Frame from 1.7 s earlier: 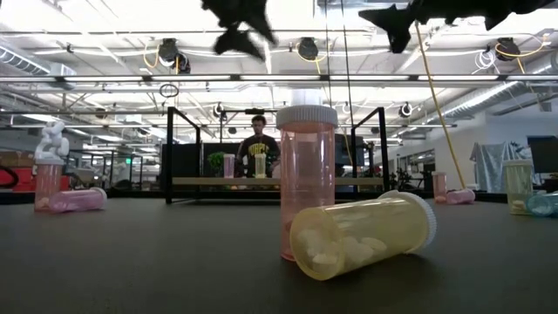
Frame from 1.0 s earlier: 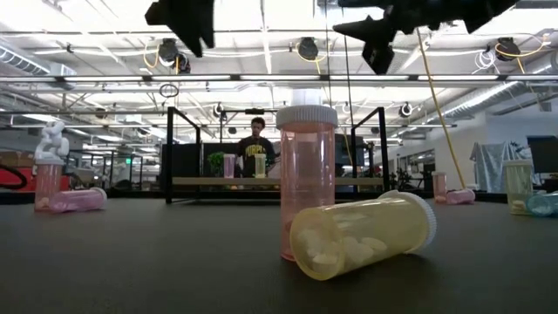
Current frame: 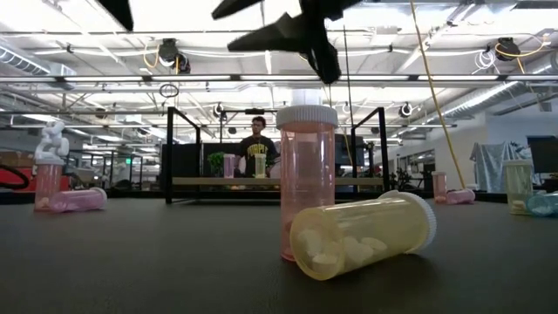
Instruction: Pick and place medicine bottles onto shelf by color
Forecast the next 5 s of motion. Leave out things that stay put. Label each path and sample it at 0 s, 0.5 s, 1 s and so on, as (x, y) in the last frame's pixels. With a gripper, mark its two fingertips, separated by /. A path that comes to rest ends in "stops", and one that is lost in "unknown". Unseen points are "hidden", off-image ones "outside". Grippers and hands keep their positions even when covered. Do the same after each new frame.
red pill bottle with white cap: (48, 185) (48, 185) (48, 185) (48, 185) (48, 185) (44, 184) (96, 136) (208, 66) (296, 79) (323, 88) (322, 70)
robot's left gripper: (130, 35)/(130, 30) (74, 121)/(83, 120) (54, 155)/(80, 155) (58, 167)/(81, 167) (41, 171)/(63, 170) (43, 171)/(54, 170) (54, 138)/(63, 132) (203, 65)/(212, 54) (302, 71)/(311, 61) (316, 81)/(323, 75) (318, 64)/(317, 62)
robot's right gripper: (216, 27)/(230, 53) (213, 51)/(228, 76) (209, 56)/(223, 81) (209, 57)/(223, 82) (213, 64)/(226, 88) (212, 63)/(226, 88) (243, 10)/(252, 36) outside/(336, 9) (396, 53)/(398, 64) (398, 49)/(401, 62) (354, 37)/(360, 46)

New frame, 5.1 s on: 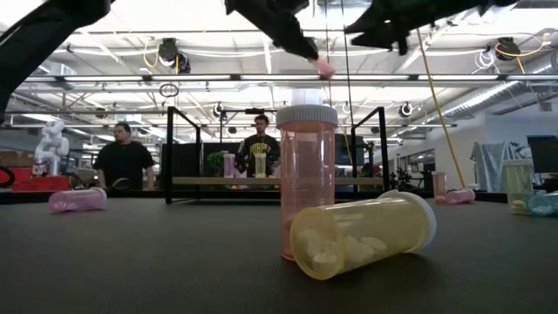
red pill bottle with white cap: (321, 65) (317, 56) (315, 48) (318, 44) (322, 11) hidden hidden hidden hidden hidden (303, 46)
robot's left gripper: (317, 55)/(316, 54) (309, 40)/(306, 37) (312, 39)/(310, 35) (316, 34)/(314, 29) (311, 0)/outside outside outside outside outside outside (302, 45)/(305, 41)
robot's right gripper: (343, 33)/(349, 44) (321, 43)/(328, 56) (319, 45)/(321, 57) (320, 47)/(320, 54) (322, 7)/(321, 16) outside/(324, 6) outside outside outside outside (331, 23)/(333, 39)

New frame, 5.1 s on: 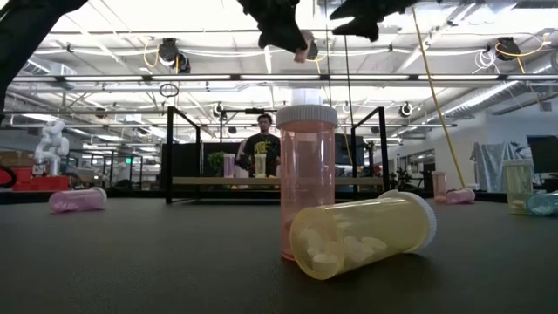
red pill bottle with white cap: (303, 46) (313, 61) (316, 61) (316, 61) (312, 90) (308, 120) (312, 144) (320, 160) (321, 161) stops
robot's left gripper: (303, 52)/(305, 47) (312, 66)/(314, 63) (316, 65)/(318, 62) (316, 66)/(318, 62) (302, 77)/(309, 69) (258, 51)/(270, 43) (249, 44)/(261, 36) stops
robot's right gripper: (329, 20)/(332, 33) (314, 32)/(313, 47) (312, 48)/(311, 60) (313, 51)/(312, 58) (313, 56)/(313, 62) (304, 109)/(307, 112) (305, 142)/(308, 143) (314, 159)/(316, 160) (314, 159)/(317, 160) (315, 160)/(318, 161) (315, 161)/(321, 163)

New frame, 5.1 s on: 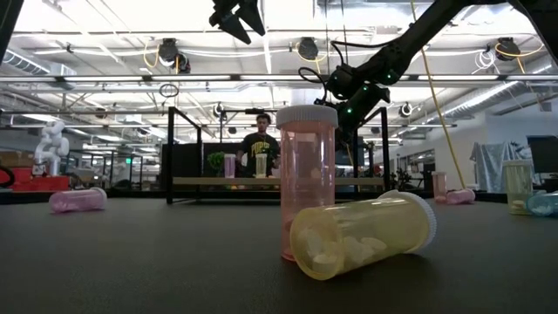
robot's left gripper: (250, 43)/(263, 35) (252, 41)/(264, 35) (250, 44)/(260, 38) (248, 46)/(256, 42) (246, 47)/(255, 44) (246, 47)/(255, 43) (241, 46)/(253, 43) (277, 20)/(284, 4) outside outside outside
robot's right gripper: (316, 159)/(321, 162) (316, 121)/(315, 117) (321, 151)/(314, 143) (337, 175)/(328, 170) (335, 178)/(327, 173) (335, 181)/(330, 178) (321, 135)/(319, 133) (304, 4)/(303, 10) outside stops

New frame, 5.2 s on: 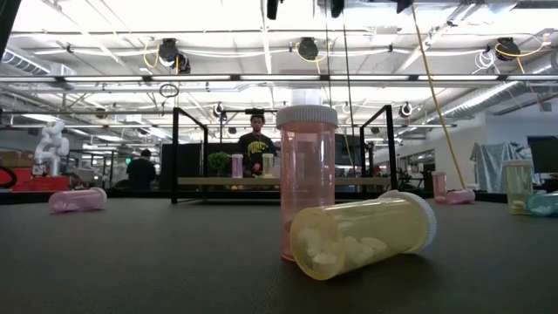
red pill bottle with white cap: hidden hidden (307, 42) (307, 41) (309, 42) (311, 47) (312, 53) (312, 60) (313, 59) (315, 57) (320, 79)
robot's left gripper: outside (297, 42)/(299, 38) (302, 64)/(303, 60) (305, 60)/(306, 56) (305, 61)/(306, 56) (287, 76)/(296, 72) (258, 50)/(271, 43) (285, 49)/(299, 40) (294, 53)/(305, 43) (294, 64)/(305, 55) (301, 68)/(313, 58)
robot's right gripper: outside outside/(327, 15) (318, 25)/(316, 39) (315, 31)/(312, 43) (313, 33)/(312, 39) (311, 54)/(311, 59) (317, 79)/(319, 82) (322, 66)/(322, 72) (323, 52)/(323, 59) (320, 46)/(320, 53) (319, 44)/(319, 52)

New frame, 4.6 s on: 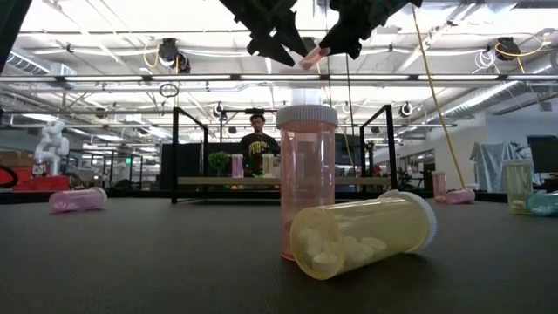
red pill bottle with white cap: (315, 57) (322, 85) (326, 112) (321, 138) (317, 159) (317, 162) stops
robot's left gripper: (295, 65)/(306, 55) (298, 69)/(310, 60) (266, 36)/(279, 31) (256, 49)/(266, 46) (253, 51)/(264, 49) (252, 51)/(263, 49) (252, 51)/(264, 49) (241, 51)/(254, 46) (160, 79)/(178, 76) (79, 150)/(102, 151) (64, 203)/(98, 201)
robot's right gripper: (320, 46)/(320, 53) (321, 48)/(321, 55) (319, 114)/(320, 115) (317, 146)/(319, 146) (320, 155)/(322, 155) (320, 157)/(323, 157) (322, 156)/(324, 156) (326, 100)/(329, 102) (284, 45)/(285, 51) (276, 29)/(276, 43) (261, 60)/(265, 75)

